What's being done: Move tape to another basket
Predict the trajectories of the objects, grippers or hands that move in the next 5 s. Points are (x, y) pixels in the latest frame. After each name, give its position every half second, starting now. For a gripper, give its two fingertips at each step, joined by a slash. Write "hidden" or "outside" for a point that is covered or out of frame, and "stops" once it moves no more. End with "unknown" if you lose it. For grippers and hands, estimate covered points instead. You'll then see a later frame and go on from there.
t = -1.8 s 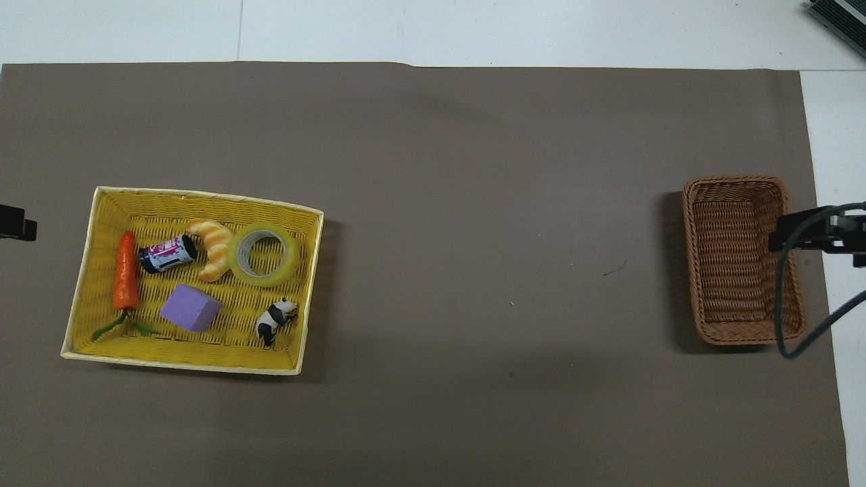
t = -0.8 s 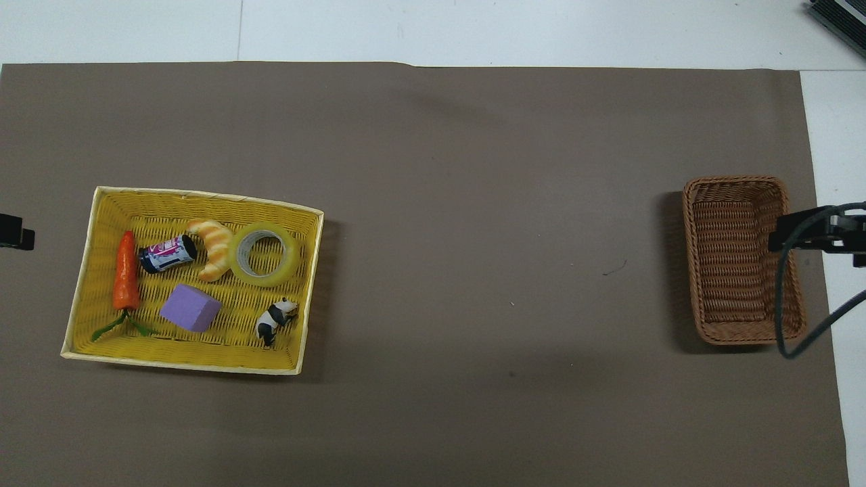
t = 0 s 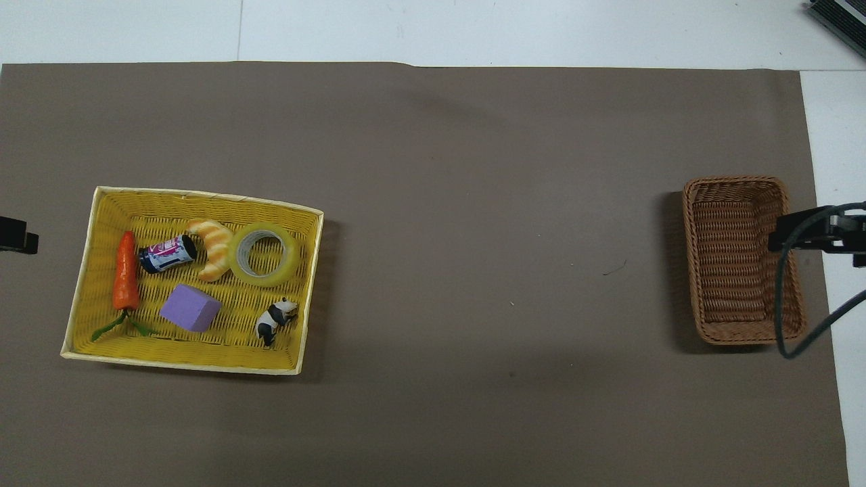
robot's left gripper: (27, 243)/outside (29, 251)/outside (49, 246)/outside (104, 233)/(29, 251) (158, 240)/(86, 252) (162, 236)/(91, 249) (183, 227)/(119, 246) (226, 226)/(179, 259) (263, 259)/(225, 287) (258, 282)/(247, 290) (254, 282)/(245, 291)

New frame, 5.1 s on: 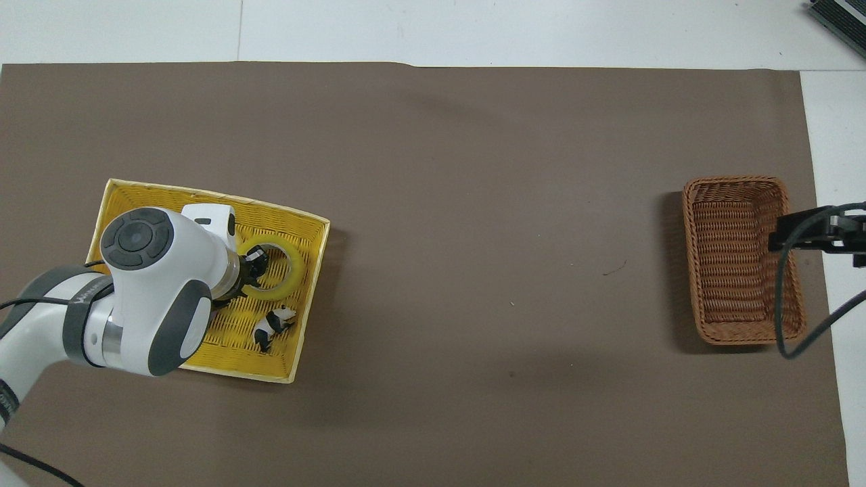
yellow tape roll: (269, 268) (253, 246) (241, 214) (240, 198) (303, 213) (365, 235) (378, 241) (383, 243) (394, 251) (400, 252) (410, 242)
robot's left gripper: (253, 281)/(244, 290) (236, 261)/(226, 270) (219, 229)/(207, 238) (213, 205)/(199, 212) (268, 216)/(254, 222) (353, 249)/(338, 253) (352, 248)/(337, 252) (353, 248)/(339, 252) (365, 257)/(350, 260) (372, 261)/(357, 264) (378, 252)/(363, 255)
robot's right gripper: (853, 257)/(774, 242) (853, 257)/(774, 242) (853, 257)/(774, 242) (853, 257)/(774, 242) (854, 257)/(775, 242) (857, 264)/(778, 250) (780, 246)/(715, 242) (608, 261)/(553, 264) (530, 247)/(482, 227) (473, 246)/(423, 228) (470, 256)/(420, 240)

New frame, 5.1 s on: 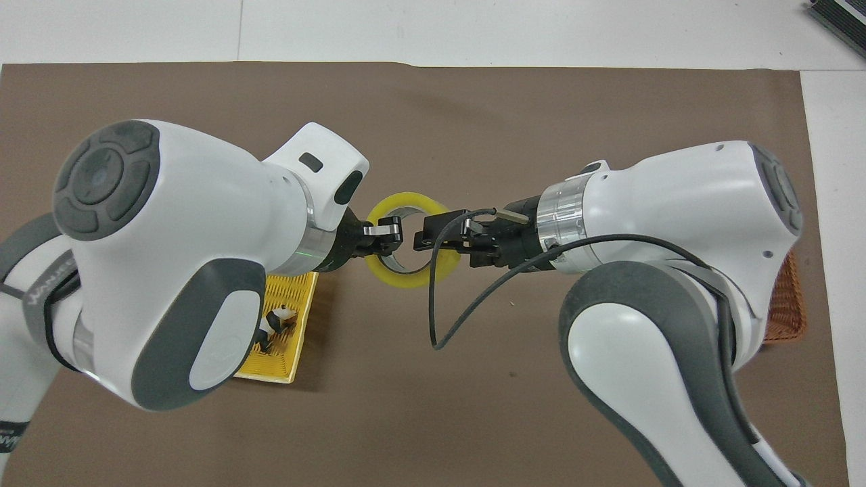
yellow tape roll: (413, 239) (417, 239) (439, 238) (546, 228) (689, 235) (748, 258) (751, 260) (744, 260) (740, 261) (748, 257) (748, 257)
robot's left gripper: (384, 246)/(369, 249) (391, 245)/(376, 248) (408, 237)/(353, 248) (419, 188)/(364, 225) (411, 186)/(356, 222) (359, 198)/(297, 218) (200, 190)/(134, 195) (65, 202)/outside (58, 208)/outside (48, 216)/outside (47, 215)/outside
robot's right gripper: (470, 258)/(419, 242) (452, 257)/(423, 249) (456, 248)/(454, 248) (542, 233)/(541, 233) (697, 235)/(695, 235) (758, 267)/(757, 267) (761, 264)/(760, 264) (750, 263)/(748, 263) (763, 263)/(738, 261) (794, 226)/(749, 230) (798, 201)/(744, 198)

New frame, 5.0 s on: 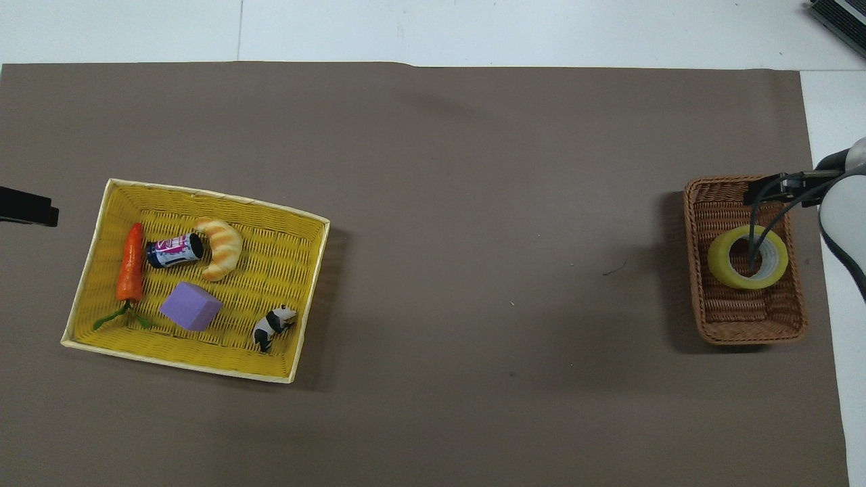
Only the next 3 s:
robot's right gripper: (800, 200)/(745, 198) (775, 223)/(713, 204) (850, 256)/(775, 228) (854, 274)/(775, 259) outside/(789, 275) stops

